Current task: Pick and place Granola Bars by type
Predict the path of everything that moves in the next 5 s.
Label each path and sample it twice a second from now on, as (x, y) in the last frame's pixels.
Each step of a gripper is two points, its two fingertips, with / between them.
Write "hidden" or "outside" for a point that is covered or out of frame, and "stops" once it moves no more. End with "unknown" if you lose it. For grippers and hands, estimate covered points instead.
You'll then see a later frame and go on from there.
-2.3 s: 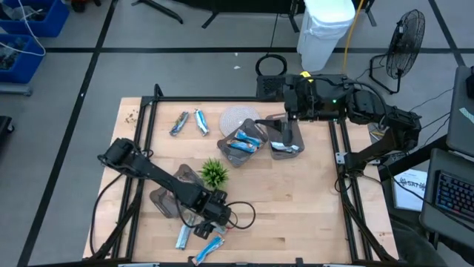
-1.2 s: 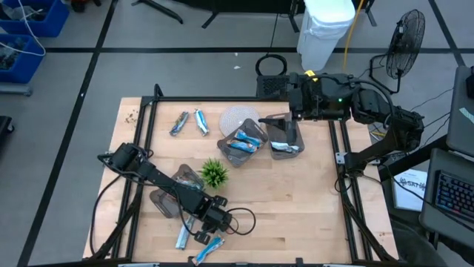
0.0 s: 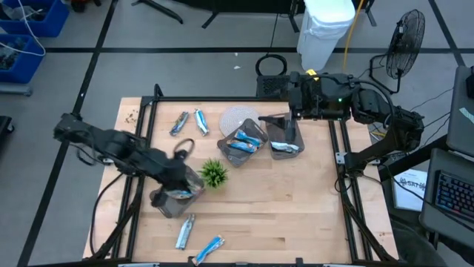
orange and silver granola bar: hidden (168, 174) (171, 181) (174, 187) stops
robot's left gripper: (192, 189)/(192, 190) (168, 171)/(168, 172) (179, 178)/(179, 178) (184, 188)/(184, 188) (183, 190)/(183, 191) (183, 189)/(182, 196) (187, 187)/(185, 200) (185, 182)/(183, 198) (187, 141)/(194, 159) (167, 86)/(181, 93) (169, 93)/(181, 99)

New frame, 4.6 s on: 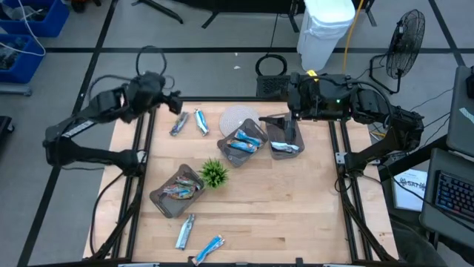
blue and silver granola bar: (179, 123) (179, 123) (179, 123) (179, 123) (180, 123) (182, 122) (190, 119) (203, 102) (203, 91) (230, 100) (247, 106)
robot's left gripper: (166, 83)/(179, 90) (170, 99)/(182, 106) (173, 118)/(183, 123) (172, 125)/(183, 130) (174, 124)/(182, 127) (180, 128)/(181, 128) (191, 127)/(192, 127) (203, 107)/(203, 107) (207, 100)/(207, 101) (239, 112)/(239, 113) (245, 109)/(245, 110)
robot's right gripper: (259, 117)/(262, 99) (262, 121)/(264, 103) (262, 121)/(264, 103) (261, 120)/(263, 102) (260, 119)/(262, 101) (260, 117)/(262, 99) (260, 117)/(262, 99) (258, 115)/(261, 97) (257, 114)/(259, 91) (249, 109)/(252, 87) (246, 110)/(250, 89)

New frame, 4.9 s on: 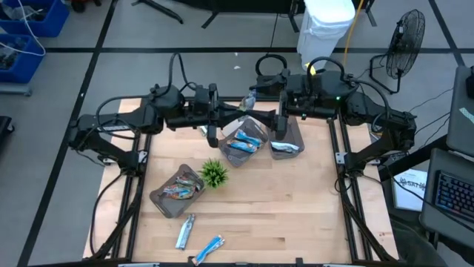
blue and silver granola bar: (247, 106) (247, 105) (248, 105) (249, 106) (268, 102) (272, 106) (275, 123) (278, 136) (280, 139) stops
robot's left gripper: (246, 110)/(246, 110) (245, 110)/(246, 110) (245, 110)/(246, 113) (238, 94)/(240, 112) (229, 89)/(235, 107) (219, 93)/(225, 110) (201, 88)/(208, 104) (200, 98)/(206, 113) (202, 105)/(206, 120) (204, 115)/(206, 129) (201, 129)/(204, 140)
robot's right gripper: (246, 110)/(250, 88) (247, 108)/(249, 93) (248, 101)/(248, 98) (250, 100)/(250, 100) (265, 98)/(265, 97) (274, 105)/(274, 105) (275, 121)/(275, 121) (277, 135)/(277, 135) (280, 140)/(281, 139) (279, 142)/(281, 135) (277, 136)/(279, 125)

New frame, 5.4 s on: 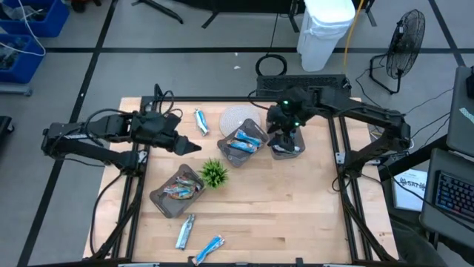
blue and silver granola bar: (185, 231) (185, 231) (185, 231) hidden hidden hidden hidden hidden hidden (193, 202) (193, 179)
robot's left gripper: (194, 145)/(201, 148) (200, 159)/(207, 164) (194, 184)/(206, 190) (181, 212)/(197, 215) (176, 230)/(193, 233) (176, 235)/(192, 237) (178, 235)/(193, 238) (181, 236)/(191, 238) (186, 239)/(188, 240) (191, 224)/(192, 224) (191, 185)/(192, 185)

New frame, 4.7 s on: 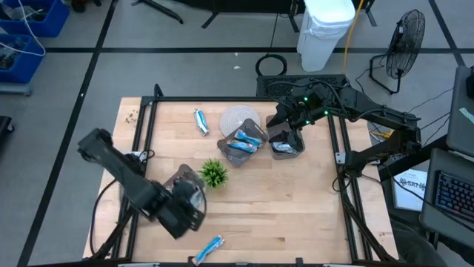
blue and silver granola bar: (193, 202) (193, 163) (202, 122) (221, 90) (244, 93) (246, 93) (247, 94) (250, 94) (264, 95) (276, 98) (280, 111)
robot's left gripper: (192, 210)/(192, 210) (191, 168)/(192, 168) (206, 124)/(206, 124) (226, 94)/(226, 95) (247, 98)/(247, 98) (249, 97)/(250, 98) (250, 99)/(250, 99) (245, 91)/(247, 101) (244, 99)/(243, 110) (238, 97)/(236, 109) (231, 99)/(229, 108)
robot's right gripper: (268, 140)/(266, 127) (261, 134)/(260, 121) (251, 109)/(253, 97) (247, 85)/(252, 75) (243, 92)/(249, 78) (244, 91)/(247, 82) (245, 87)/(246, 85) (246, 89)/(246, 88) (259, 89)/(259, 88) (271, 96)/(271, 95) (270, 107)/(270, 107)

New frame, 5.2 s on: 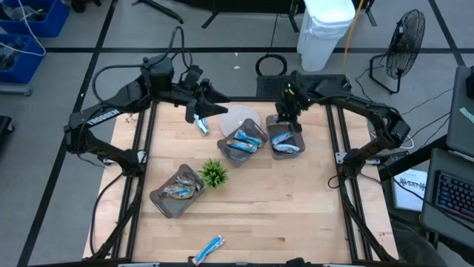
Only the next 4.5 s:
blue and silver granola bar: (282, 118) (279, 129) stops
robot's left gripper: (230, 100)/(228, 110) (231, 101)/(228, 110) (231, 103)/(228, 111) (229, 115)/(227, 123) (229, 114)/(226, 124) (230, 107)/(227, 121) (231, 116)/(227, 131) (209, 138)/(207, 153) (186, 141)/(188, 158) (186, 143)/(187, 160)
robot's right gripper: (275, 119)/(275, 119) (279, 127)/(279, 127) (275, 133)/(275, 133) (275, 131)/(272, 125) (275, 124)/(272, 116) (273, 118)/(274, 108) (276, 121)/(278, 111) (276, 127)/(276, 116) (276, 126)/(277, 115) (282, 130)/(282, 120)

